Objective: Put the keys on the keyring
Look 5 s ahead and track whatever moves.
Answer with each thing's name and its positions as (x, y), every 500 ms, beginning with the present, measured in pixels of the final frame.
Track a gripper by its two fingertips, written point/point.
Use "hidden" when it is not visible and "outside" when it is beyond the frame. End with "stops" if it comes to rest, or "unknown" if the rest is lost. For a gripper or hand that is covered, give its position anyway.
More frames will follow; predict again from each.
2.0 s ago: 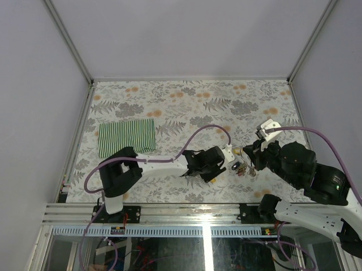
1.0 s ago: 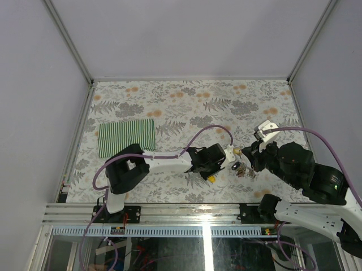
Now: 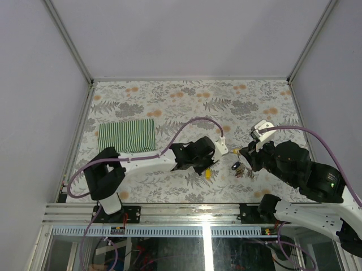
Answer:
large metal keyring with keys: (244, 165) (244, 165) (244, 165) (244, 165) (243, 165) (243, 165) (242, 164) (230, 161) (216, 160) (209, 159) (208, 158)
key with yellow tag: (208, 172) (208, 171) (208, 172) (208, 173) (208, 172) (208, 171) (208, 163) (205, 156) (198, 152) (195, 150) (196, 150)
robot's left gripper: (206, 168)/(206, 168) (205, 164)/(206, 166) (208, 165)/(210, 170) (210, 165)/(212, 171) (211, 167)/(211, 169) (211, 167)/(211, 168) (210, 160)/(210, 160) (208, 150)/(208, 150) (198, 144)/(198, 145) stops
robot's right gripper: (241, 149)/(241, 149) (242, 149)/(242, 149) (242, 150)/(242, 150) (242, 150)/(242, 150) (241, 150)/(241, 150) (241, 150)/(241, 150) (240, 150)/(240, 150) (228, 149)/(228, 149) (208, 150)/(208, 150) (203, 145)/(203, 145) (202, 146)/(202, 146)

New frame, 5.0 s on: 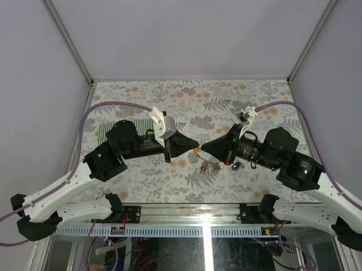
robot's left gripper: (199, 144)/(199, 144) (200, 144)/(200, 145) (200, 145)/(200, 145) (200, 144)/(200, 145) (198, 142)/(198, 142) (196, 137)/(196, 138) (197, 141)/(197, 141) (198, 144)/(198, 145) stops
robot's right gripper: (202, 146)/(202, 146) (201, 146)/(201, 146) (201, 146)/(201, 146) (200, 147)/(200, 147) (199, 148)/(199, 148) (199, 152)/(199, 152) (203, 150)/(203, 150) (201, 148)/(201, 148) stops

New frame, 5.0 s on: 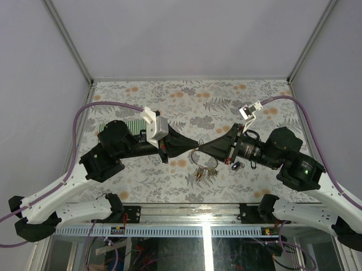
large metal keyring with keys: (204, 160) (204, 160) (205, 161) (207, 161) (206, 161) (205, 161) (204, 161) (203, 162) (203, 163) (201, 162) (197, 159)
robot's right gripper: (200, 147)/(200, 147) (199, 147)/(199, 147) (198, 149)/(198, 149) (203, 147)/(203, 147) (201, 147)/(201, 147) (201, 147)/(201, 147) (200, 149)/(200, 149) (197, 151)/(197, 151) (196, 151)/(196, 151) (196, 152)/(196, 151) (197, 155)/(200, 150)

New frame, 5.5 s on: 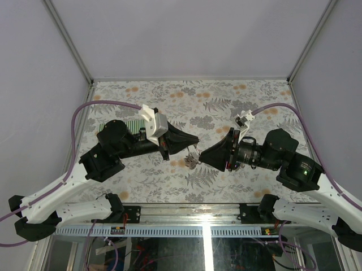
large metal keyring with keys: (192, 155) (196, 156) (197, 155) (197, 156) (199, 162) (200, 165) (203, 163) (211, 161) (219, 160) (225, 159) (218, 161)
key with yellow tag: (196, 146) (195, 147) (196, 148) (196, 149) (198, 154) (198, 157) (195, 154) (194, 154) (203, 160) (210, 165) (209, 168)
robot's left gripper: (199, 138)/(199, 139) (199, 138)/(199, 139) (200, 139)/(200, 139) (200, 140)/(200, 140) (202, 146)/(202, 146) (202, 149)/(202, 150) (196, 145)/(196, 146) (193, 146)/(193, 147) (195, 149)/(195, 151) (197, 151)/(198, 157) (202, 144)/(203, 159)
robot's right gripper: (199, 157)/(201, 153) (206, 157)/(209, 151) (210, 157)/(215, 149) (208, 155)/(214, 145) (206, 161)/(211, 145) (202, 162)/(203, 158) (209, 161)/(209, 161) (221, 159)/(221, 159) (225, 157)/(225, 157) (235, 155)/(235, 155) (225, 158)/(225, 158)

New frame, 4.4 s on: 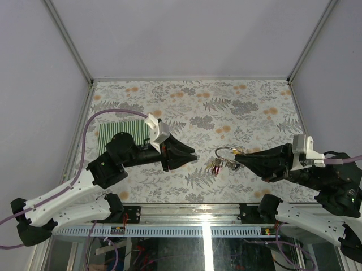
large metal keyring with keys: (225, 159) (219, 161) (212, 161) (208, 158) (204, 156) (203, 157) (203, 158) (202, 159) (202, 157) (203, 156) (199, 156)
key with yellow tag: (210, 165) (209, 168) (203, 170) (199, 169) (195, 167) (194, 168) (193, 169) (192, 170) (191, 169) (191, 168) (186, 167)
robot's left gripper: (196, 152)/(198, 157) (201, 144)/(202, 159) (207, 146)/(208, 158) (206, 153)/(206, 154) (201, 150)/(201, 151) (199, 152)/(199, 153) (198, 153)/(198, 154) (198, 154)/(198, 155) (198, 154)/(198, 155) (199, 151)/(199, 152) (197, 148)/(197, 149)
robot's right gripper: (235, 155)/(235, 155) (227, 158)/(227, 158) (216, 159)/(216, 159) (213, 156)/(213, 156) (216, 170)/(218, 155) (208, 175)/(209, 162) (209, 170)/(209, 166) (210, 168)/(210, 165) (213, 167)/(214, 164) (216, 165)/(217, 162) (212, 163)/(213, 160)

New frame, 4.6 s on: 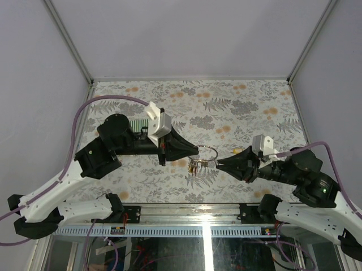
large metal keyring with keys: (203, 156) (198, 156) (194, 156) (190, 149) (188, 140) stops
key with yellow tag: (191, 168) (185, 167) (179, 167) (177, 162) (176, 156) stops
robot's left gripper: (199, 149)/(199, 150) (196, 148)/(196, 149) (193, 150)/(193, 151) (189, 143)/(189, 144) (188, 133)/(188, 134) stops
robot's right gripper: (216, 164)/(216, 161) (211, 163)/(211, 160) (205, 166)/(207, 157) (205, 156)/(210, 146) (200, 147)/(206, 138) (198, 144)/(203, 137) (196, 144)/(199, 139) stops

